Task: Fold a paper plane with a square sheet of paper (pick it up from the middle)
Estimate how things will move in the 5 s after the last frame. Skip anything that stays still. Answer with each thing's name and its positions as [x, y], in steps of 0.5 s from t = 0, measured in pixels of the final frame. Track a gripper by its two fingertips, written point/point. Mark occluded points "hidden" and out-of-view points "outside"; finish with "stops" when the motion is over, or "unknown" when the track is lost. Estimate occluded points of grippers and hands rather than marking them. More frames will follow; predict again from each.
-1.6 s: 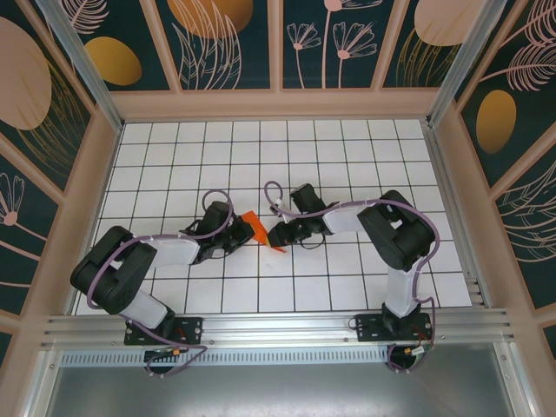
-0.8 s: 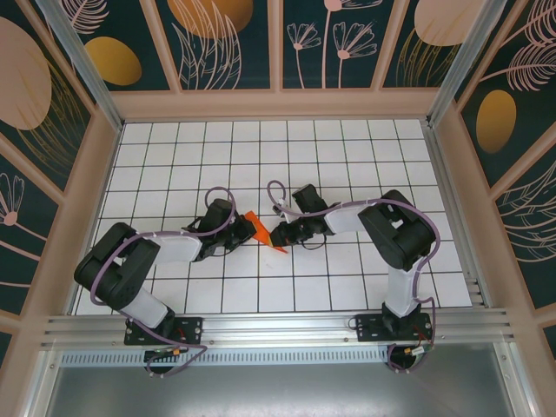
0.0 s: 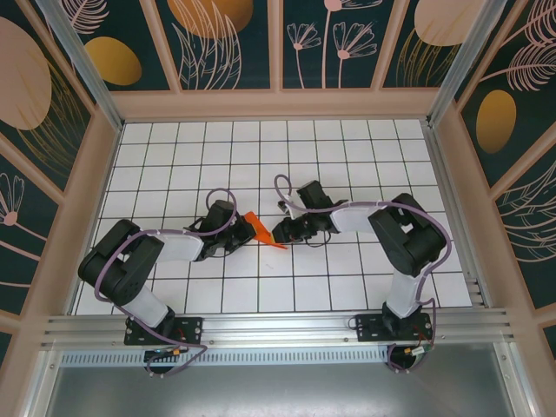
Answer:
robot's left gripper: [253, 233]/[254, 232] [254, 230]/[256, 229] [259, 228]/[261, 226] [264, 233]/[265, 232] [261, 234]/[263, 233] stops
robot's right gripper: [272, 240]/[276, 240] [277, 245]/[278, 245] [279, 246]/[280, 247] [280, 246]/[280, 246] [280, 246]/[280, 246] [279, 246]/[280, 247] [278, 236]/[283, 236] [270, 241]/[273, 240] [276, 246]/[278, 246] [276, 246]/[279, 246] [279, 249]/[281, 248]

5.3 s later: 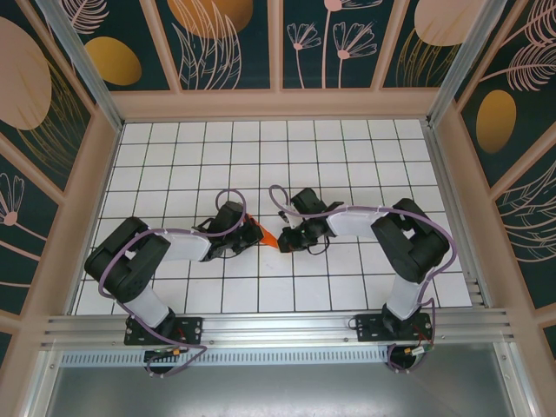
robot's left gripper: [260, 235]/[261, 234] [260, 235]/[261, 234] [260, 234]/[260, 234] [260, 234]/[260, 234] [259, 234]/[260, 233] [254, 228]/[255, 227] [245, 229]/[246, 228] [241, 231]/[242, 231] [236, 231]/[237, 230] [221, 227]/[223, 226] [222, 208]/[224, 207]
robot's right gripper: [281, 249]/[283, 249] [280, 247]/[282, 247] [274, 245]/[275, 244] [281, 244]/[282, 244] [274, 241]/[275, 241] [274, 241]/[275, 241] [275, 241]/[275, 241] [275, 241]/[275, 241] [274, 242]/[275, 241] [274, 241]/[274, 241] [270, 239]/[271, 239]

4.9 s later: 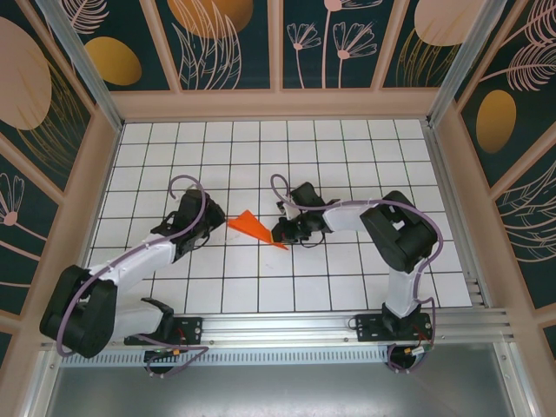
robot's left gripper: [217, 213]/[219, 212] [247, 220]/[248, 220] [255, 228]/[255, 227] [256, 229]/[257, 228] [251, 228]/[251, 228] [233, 222]/[234, 221] [220, 217]/[220, 216] [220, 201]/[220, 201] [244, 220]/[245, 220] stops
robot's right gripper: [273, 240]/[273, 240] [265, 234]/[265, 234] [265, 234]/[265, 234] [264, 234]/[265, 234] [265, 235]/[265, 235] [265, 236]/[266, 236] [265, 236]/[266, 236] [265, 235]/[265, 235] [264, 236]/[264, 236] [253, 227]/[254, 227] [255, 233]/[255, 233]

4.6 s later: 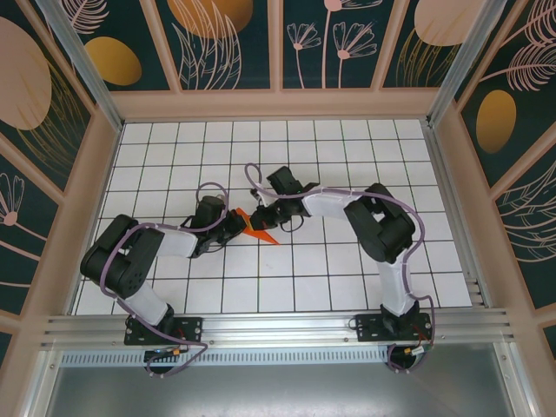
orange paper plane: [248, 225] [248, 225] [248, 225] [248, 225] [248, 225] [248, 225] [248, 225] [245, 228] [246, 227] [263, 218] [284, 212]
robot's left gripper: [244, 223]/[244, 223] [243, 223]/[244, 223] [244, 223]/[244, 223] [244, 222]/[245, 222] [235, 202]/[244, 196] [235, 218]/[253, 209] [234, 222]/[252, 215] [233, 226]/[248, 220] [238, 225]/[241, 224] [255, 208]/[256, 207] [281, 211]/[281, 211]
robot's right gripper: [251, 227]/[252, 227] [256, 234]/[256, 234] [271, 242]/[271, 242] [282, 248]/[282, 247] [291, 214]/[302, 213] [301, 204]/[319, 205] [303, 207]/[325, 209] [305, 206]/[326, 209] [305, 207]/[326, 209] [314, 207]/[333, 212] [307, 207]/[315, 209]

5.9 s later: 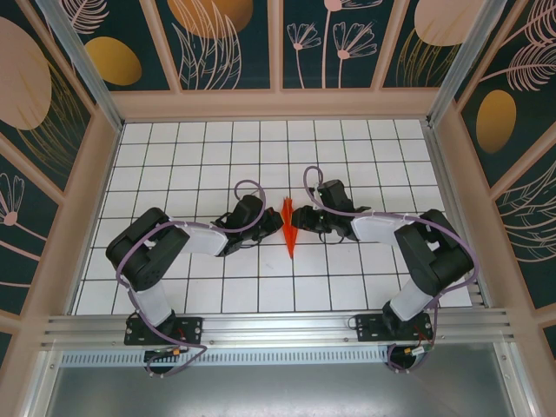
orange paper plane: [289, 224] [291, 225] [291, 225] [292, 225] [292, 225] [297, 223] [305, 219] [303, 216] [299, 209] [298, 187] [302, 178]
robot's left gripper: [281, 220]/[282, 220] [280, 222]/[281, 222] [280, 222]/[281, 222] [280, 222]/[281, 222] [281, 222]/[282, 222] [277, 225]/[281, 222] [251, 224]/[265, 217] [246, 226]/[263, 217] [238, 227]/[262, 213] [232, 226]/[257, 212] [230, 228]/[255, 214]
robot's right gripper: [292, 220]/[300, 222] [288, 223]/[298, 225] [285, 226]/[299, 229] [285, 233]/[296, 235] [286, 234]/[297, 235] [296, 231]/[297, 231] [308, 225]/[309, 225] [303, 223]/[309, 223] [302, 221]/[305, 221] [299, 186]/[299, 186] [304, 186]/[307, 186]

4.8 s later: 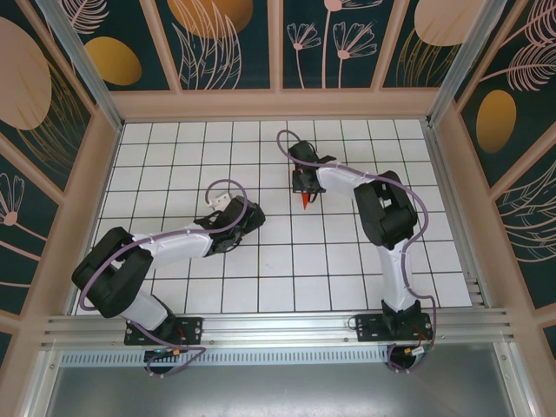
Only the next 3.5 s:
robot's left gripper: [230, 227]/[255, 213] [229, 228]/[254, 214] [203, 198]/[229, 182] [141, 191]/[170, 175] [137, 203]/[168, 192] [146, 194]/[178, 188] stops
robot's right gripper: [306, 185]/[307, 185] [302, 185]/[307, 185] [310, 140]/[334, 145] [391, 167]/[420, 181] [389, 182]/[418, 193] [377, 184]/[406, 189] stops

